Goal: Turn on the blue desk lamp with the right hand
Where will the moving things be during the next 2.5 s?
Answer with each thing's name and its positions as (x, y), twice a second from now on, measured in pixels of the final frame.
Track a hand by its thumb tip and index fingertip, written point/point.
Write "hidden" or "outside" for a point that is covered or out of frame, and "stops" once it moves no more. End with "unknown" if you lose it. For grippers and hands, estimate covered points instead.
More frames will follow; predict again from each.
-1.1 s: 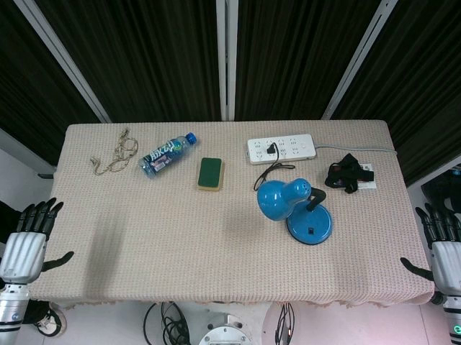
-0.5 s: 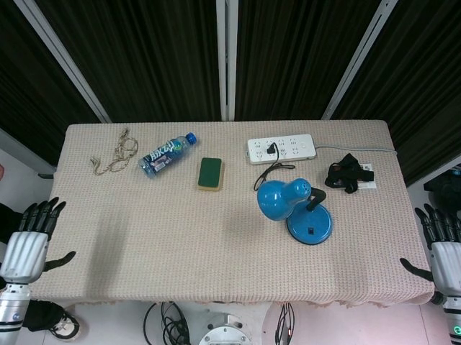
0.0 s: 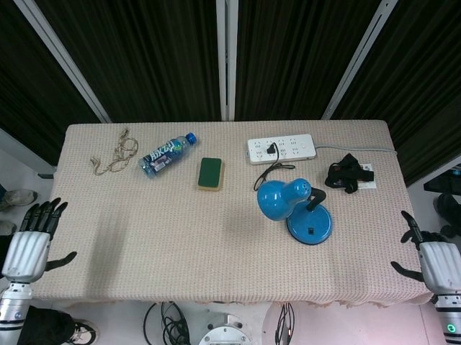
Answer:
right robot hand: (392, 263)/(403, 212) (359, 251)/(349, 220) (328, 254)/(315, 227) (325, 258)/(310, 231) (324, 262)/(310, 231) (341, 255)/(331, 224)

